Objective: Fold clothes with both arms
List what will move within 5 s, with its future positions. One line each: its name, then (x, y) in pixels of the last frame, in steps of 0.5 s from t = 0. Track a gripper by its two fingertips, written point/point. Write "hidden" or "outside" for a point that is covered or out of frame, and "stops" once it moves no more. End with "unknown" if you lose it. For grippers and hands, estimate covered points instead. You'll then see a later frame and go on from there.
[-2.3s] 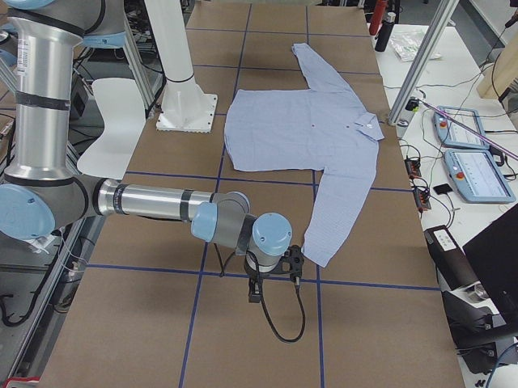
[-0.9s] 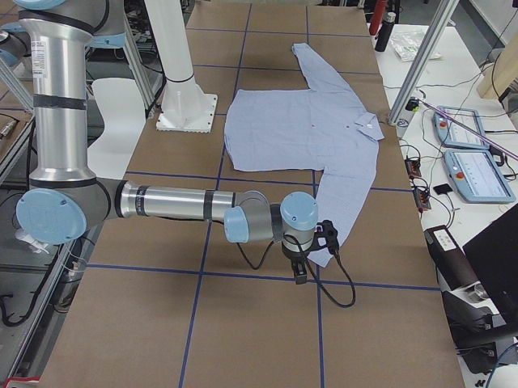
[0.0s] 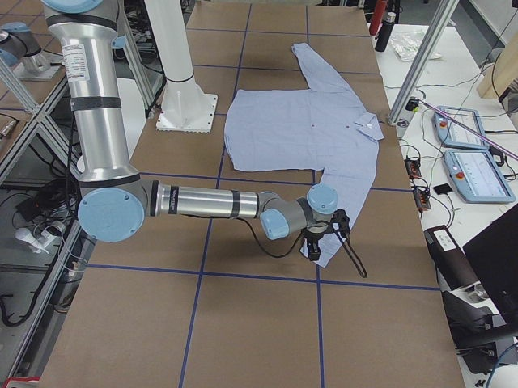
robot's right gripper: (306, 232)/(310, 256) (308, 231)/(312, 253) (307, 235)/(311, 257) (306, 238)/(309, 260) (307, 242)/(309, 256) (310, 246)/(311, 249) (310, 245)/(311, 251) (310, 239)/(312, 257) (308, 241)/(310, 263) (308, 242)/(309, 263) (309, 245)/(309, 258)

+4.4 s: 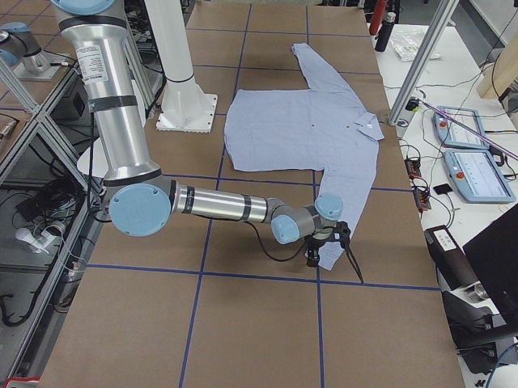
light blue long-sleeved shirt: (311, 141) (311, 141) (311, 141) (310, 137) (308, 132) (306, 127) stops
robot's right gripper: (308, 242)/(309, 263) (309, 244)/(310, 259) (310, 249)/(310, 252) (320, 229)/(320, 231) (333, 176)/(333, 178) (347, 109)/(348, 111) (347, 89)/(348, 91) (344, 92)/(345, 93) (334, 100)/(335, 101) (324, 107)/(325, 108) (321, 106)/(322, 107)

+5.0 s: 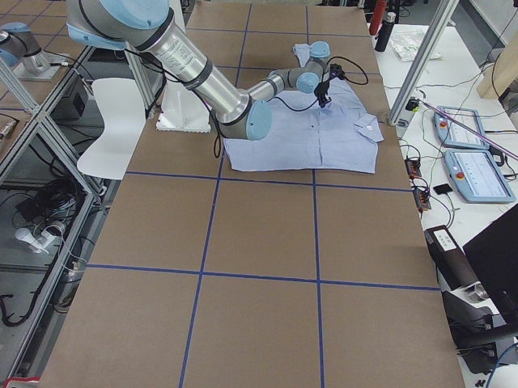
robot's left gripper: outside outside outside outside outside outside outside outside outside outside (312, 11)/(313, 18)
robot's right gripper: (321, 106)/(322, 107) (314, 99)/(319, 105) (318, 103)/(327, 113) (324, 107)/(329, 120) (325, 110)/(327, 123) (324, 109)/(326, 122) (322, 105)/(325, 118) (321, 96)/(324, 109) (312, 78)/(316, 91) (307, 63)/(311, 77) (305, 62)/(306, 74)

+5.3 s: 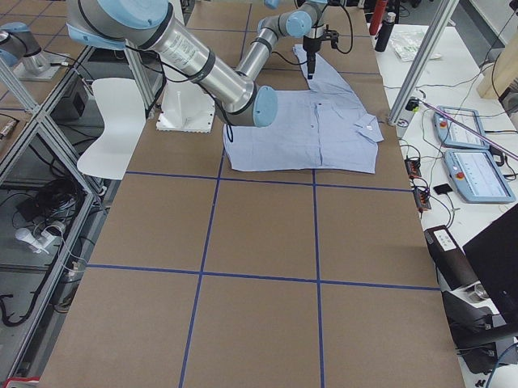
robot's left gripper: (305, 23)/(308, 30) (295, 37)/(300, 44) (296, 41)/(299, 47) (295, 44)/(299, 50) (295, 46)/(298, 51) (297, 49)/(297, 49) (299, 46)/(299, 46) (311, 28)/(312, 28) (324, 20)/(324, 20) (324, 16)/(324, 16) (325, 30)/(325, 30)
robot's right gripper: (308, 68)/(309, 80) (305, 85)/(308, 97) (304, 88)/(306, 101) (303, 89)/(306, 101) (303, 89)/(306, 102) (303, 90)/(306, 102) (303, 91)/(306, 104) (300, 101)/(303, 114) (293, 118)/(295, 132) (292, 131)/(295, 147) (292, 135)/(295, 152)

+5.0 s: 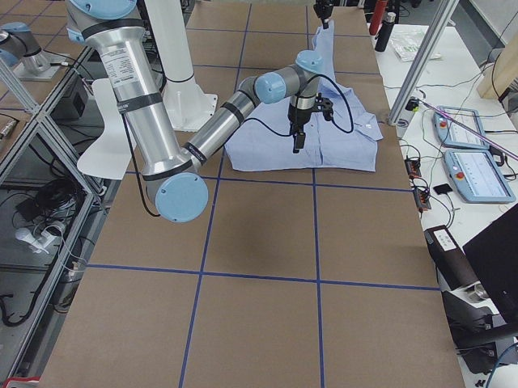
robot's left gripper: (325, 30)/(326, 30) (329, 34)/(329, 34) (333, 33)/(333, 33) (337, 50)/(338, 49) (331, 67)/(332, 67) (330, 83)/(330, 83) (331, 89)/(331, 89) (329, 92)/(329, 92) (326, 101)/(326, 101) (320, 109)/(320, 109) (317, 115)/(317, 115)

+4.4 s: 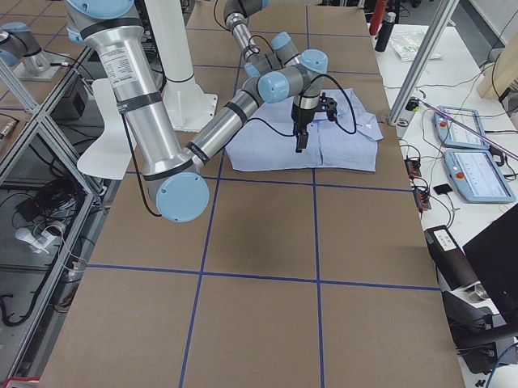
robot's left gripper: (321, 108)/(321, 108) (318, 115)/(318, 115) (312, 122)/(312, 122) (315, 123)/(315, 123) (320, 119)/(313, 124) (323, 112)/(311, 120) (318, 102)/(308, 111) (308, 79)/(299, 86) (292, 59)/(287, 66) (275, 63)/(274, 68) (268, 67)/(269, 72)
robot's right gripper: (295, 135)/(298, 152) (296, 134)/(299, 151) (296, 132)/(299, 150) (297, 131)/(299, 149) (297, 130)/(299, 148) (297, 129)/(299, 147) (289, 122)/(291, 141) (277, 120)/(278, 139) (264, 133)/(266, 151) (252, 145)/(254, 162) (243, 151)/(244, 168)

